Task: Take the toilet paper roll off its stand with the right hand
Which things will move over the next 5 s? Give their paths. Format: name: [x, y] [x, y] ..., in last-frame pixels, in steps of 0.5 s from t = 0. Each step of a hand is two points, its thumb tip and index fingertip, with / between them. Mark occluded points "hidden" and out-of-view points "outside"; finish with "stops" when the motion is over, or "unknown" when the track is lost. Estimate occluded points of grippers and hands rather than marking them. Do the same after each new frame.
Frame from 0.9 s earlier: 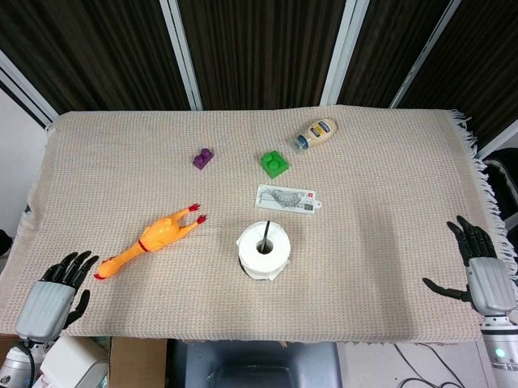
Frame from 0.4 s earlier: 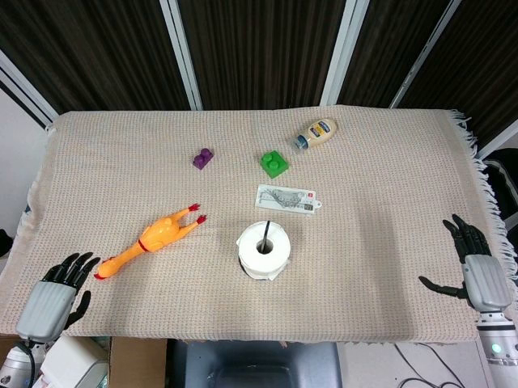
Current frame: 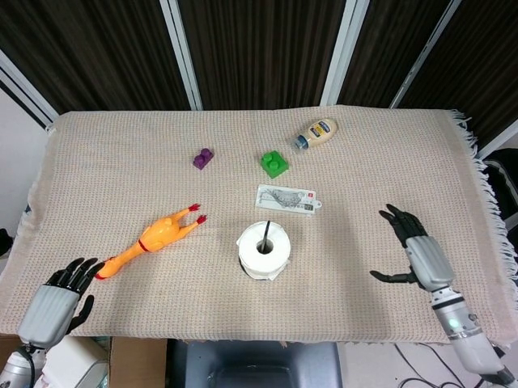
white toilet paper roll: [264, 251] [264, 251] [264, 251] [262, 249] [261, 248] [264, 242] [277, 224] [328, 226] [366, 236] [348, 247] [346, 247]
left robot hand: [91, 296]/[104, 264] [91, 300]/[104, 268] [94, 304]/[108, 273] [96, 308]/[112, 277] [98, 312]/[114, 281] [99, 313]/[116, 283] [101, 312]/[119, 281] [102, 311]/[120, 281] [102, 310]/[119, 280] stops
right robot hand: [371, 272]/[380, 212] [321, 268]/[322, 209] [280, 273]/[277, 215] [268, 273]/[263, 216] [265, 271]/[259, 219] [268, 267]/[260, 214] [283, 258]/[274, 190] [332, 264]/[327, 190] [368, 264]/[365, 206] [351, 271]/[355, 215] [374, 270]/[383, 208]

